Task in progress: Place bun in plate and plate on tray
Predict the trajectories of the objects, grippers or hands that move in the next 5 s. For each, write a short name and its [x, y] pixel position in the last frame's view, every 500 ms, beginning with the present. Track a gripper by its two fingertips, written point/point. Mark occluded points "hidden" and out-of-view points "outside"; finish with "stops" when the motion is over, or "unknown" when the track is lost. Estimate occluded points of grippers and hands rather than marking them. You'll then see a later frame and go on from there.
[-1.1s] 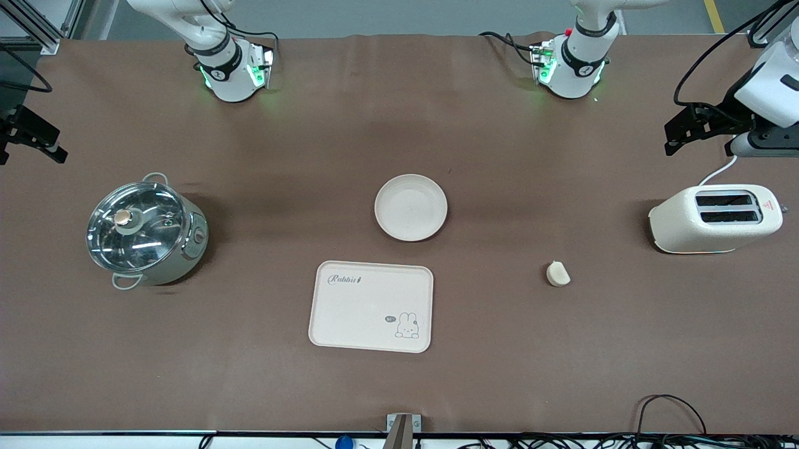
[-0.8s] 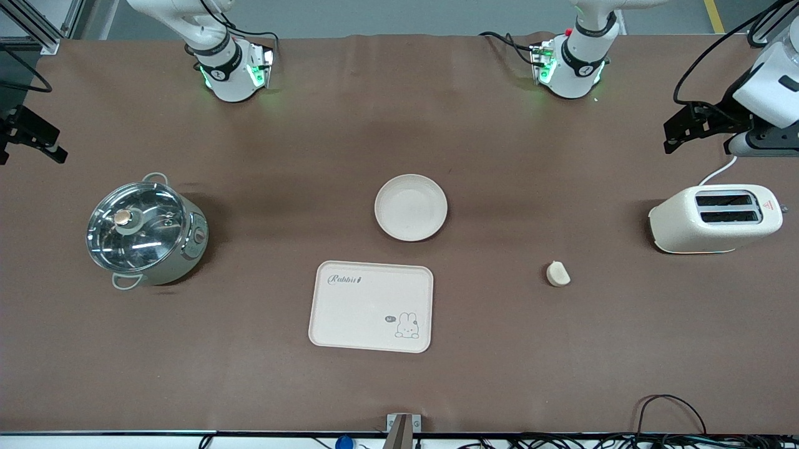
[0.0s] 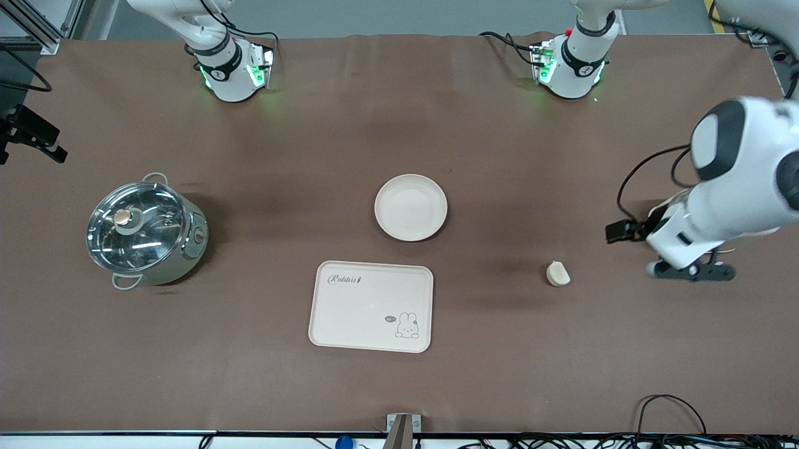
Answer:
small white bun: [558, 273] [558, 273] [558, 273] [558, 271] [533, 265] hidden hidden hidden [396, 218] stops
robot's left gripper: [609, 241]/[652, 243] [562, 291]/[595, 281] [547, 289]/[578, 279] [547, 279]/[566, 273] [529, 275]/[539, 270] [467, 243]/[477, 237] [408, 206]/[420, 199] [394, 212]/[419, 196] [424, 224]/[455, 203] [516, 238]/[557, 225] [618, 204]/[669, 197]
robot's right gripper: [7, 160]/[62, 158] [7, 160]/[62, 158] outside/[53, 156] [17, 175]/[70, 174] [47, 194]/[95, 190] [148, 225]/[185, 215] [263, 245]/[293, 241] [308, 234]/[336, 232] [342, 222]/[369, 220] [360, 212]/[379, 210] [375, 203]/[384, 202]

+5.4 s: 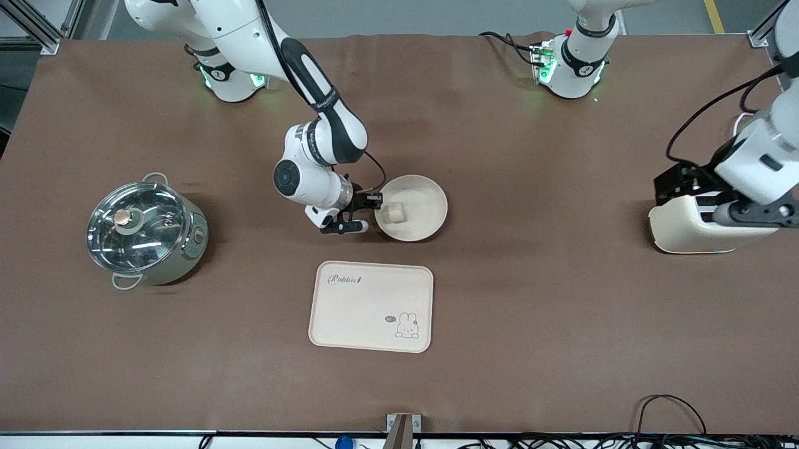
small white bun: [395, 213] [374, 252] [352, 292] [352, 301] [357, 303] stops
round cream plate: [411, 207] [392, 246] [373, 285] [373, 294] stops
robot's left gripper: [659, 201]/[715, 202] [681, 155]/[737, 158] [673, 157]/[727, 160] [672, 163]/[726, 166] [673, 166]/[727, 169] [675, 171]/[729, 174] [672, 171]/[726, 174] [663, 171]/[717, 176] stops
robot's right gripper: [376, 206]/[378, 205] [350, 247]/[351, 247] [331, 285]/[332, 285] [342, 286]/[344, 286] [313, 296]/[335, 294] [214, 303]/[250, 301] [114, 245]/[157, 244] [61, 188]/[108, 186] [42, 164]/[90, 163] [33, 161]/[83, 161] [30, 159]/[81, 159]

